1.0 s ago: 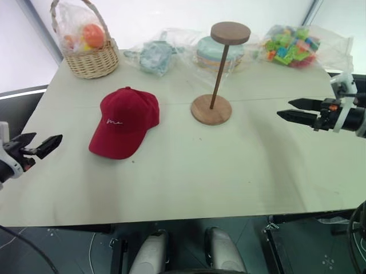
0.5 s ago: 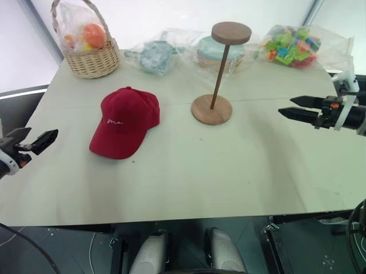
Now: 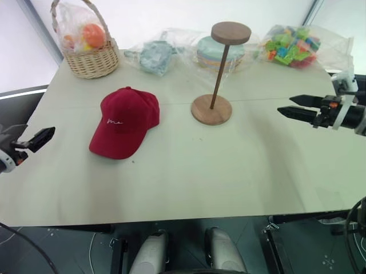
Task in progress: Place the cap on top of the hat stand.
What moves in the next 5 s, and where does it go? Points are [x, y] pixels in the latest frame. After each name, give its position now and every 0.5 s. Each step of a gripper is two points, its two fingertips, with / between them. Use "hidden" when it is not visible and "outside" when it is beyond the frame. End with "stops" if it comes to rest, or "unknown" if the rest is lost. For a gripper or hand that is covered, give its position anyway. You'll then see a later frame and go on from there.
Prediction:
red baseball cap: [125, 122] [125, 122] [125, 122] [125, 122] [125, 122] [129, 119] [134, 115] [144, 103] [114, 7] [166, 9] [218, 11]
left gripper: [28, 125]/[55, 127] [23, 119]/[51, 124] [42, 140]/[66, 145] [79, 128]/[94, 153] [91, 136]/[94, 161] [107, 132]/[107, 153] [120, 124]/[120, 142] [133, 118]/[132, 122] [112, 23]/[111, 27] [163, 24]/[162, 28] [214, 25]/[213, 29]
right gripper: [289, 98]/[277, 109] [278, 95]/[268, 108] [236, 113]/[232, 132] [241, 110]/[236, 125] [245, 107]/[238, 123] [246, 106]/[239, 121] [248, 104]/[239, 119] [247, 103]/[238, 117] [262, 94]/[252, 107] [286, 80]/[273, 92] [310, 66]/[294, 77]

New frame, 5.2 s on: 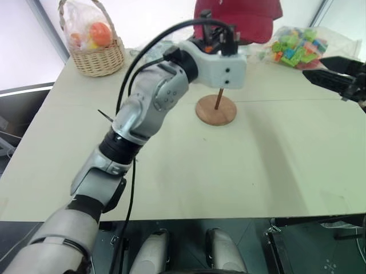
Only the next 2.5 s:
red baseball cap: [239, 11] [240, 28] [236, 42] [231, 61] stops
left gripper: [235, 26]/[234, 30] [240, 45]/[239, 50] [237, 61]/[236, 66] [236, 72]/[232, 87] [225, 63]/[230, 94] [214, 54]/[228, 101]

